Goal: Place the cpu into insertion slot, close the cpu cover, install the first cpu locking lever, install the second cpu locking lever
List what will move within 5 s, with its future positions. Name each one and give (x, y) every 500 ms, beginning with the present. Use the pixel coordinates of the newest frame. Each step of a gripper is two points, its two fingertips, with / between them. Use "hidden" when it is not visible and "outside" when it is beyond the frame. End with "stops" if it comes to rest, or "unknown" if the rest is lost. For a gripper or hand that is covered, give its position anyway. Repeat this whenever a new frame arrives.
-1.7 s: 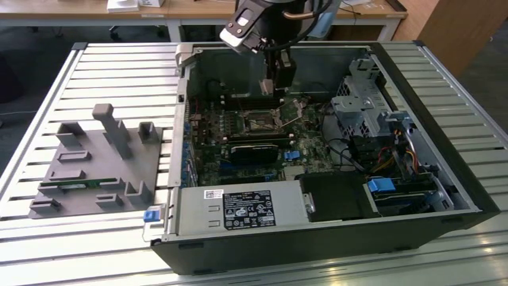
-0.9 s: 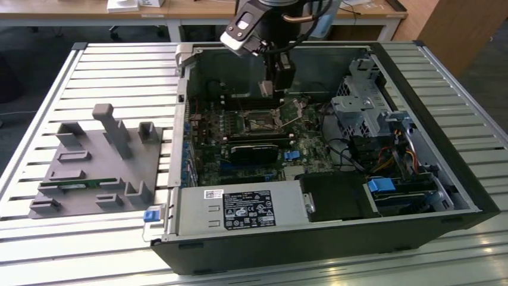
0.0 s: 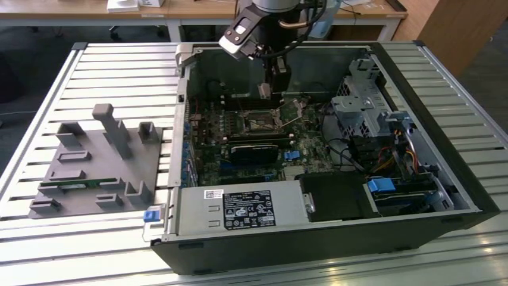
silver CPU chip: (268, 91) (268, 92) (267, 94) (266, 96) (265, 98) (264, 100) (264, 101) (263, 103) (262, 104) stops
gripper: (274, 106)/(270, 91) (274, 108)/(270, 93) (273, 110)/(269, 95) (271, 112)/(267, 97) (270, 114)/(266, 99) (269, 116)/(265, 101) (268, 117)/(264, 103) (268, 119)/(264, 104) (266, 120)/(262, 106) stops

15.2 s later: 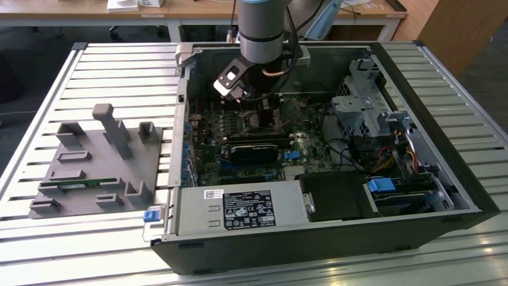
gripper: (263, 133)/(260, 117) (263, 131)/(260, 116) (262, 129)/(260, 121) (262, 126)/(261, 123) (262, 124)/(261, 124) (262, 124)/(262, 123) (262, 123)/(262, 122) stops

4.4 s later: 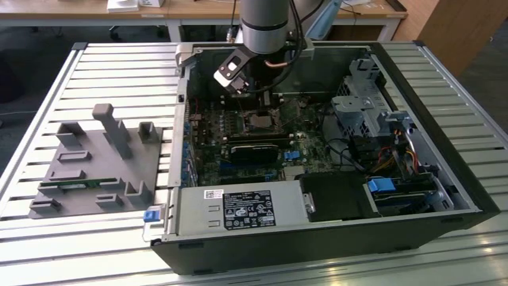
gripper: (262, 120)/(262, 120) (262, 120)/(262, 119) (262, 119)/(262, 118) (262, 118)/(262, 117) (262, 116)/(262, 115) (263, 114)/(262, 113) (263, 112)/(263, 112) stops

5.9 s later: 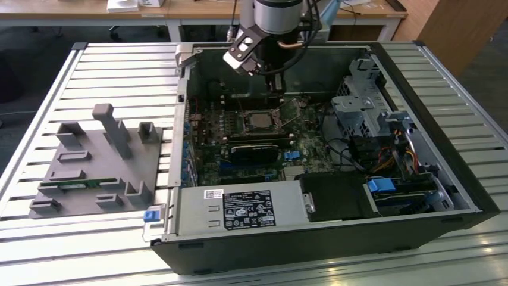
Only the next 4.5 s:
gripper: (271, 108)/(271, 107) (274, 107)/(274, 106) (278, 107)/(278, 106) (279, 107)/(279, 106) (279, 107)/(279, 106) (281, 107)/(281, 106) (283, 106)/(283, 106) (285, 106)/(285, 106) (290, 106)/(290, 106) (292, 106)/(292, 106)

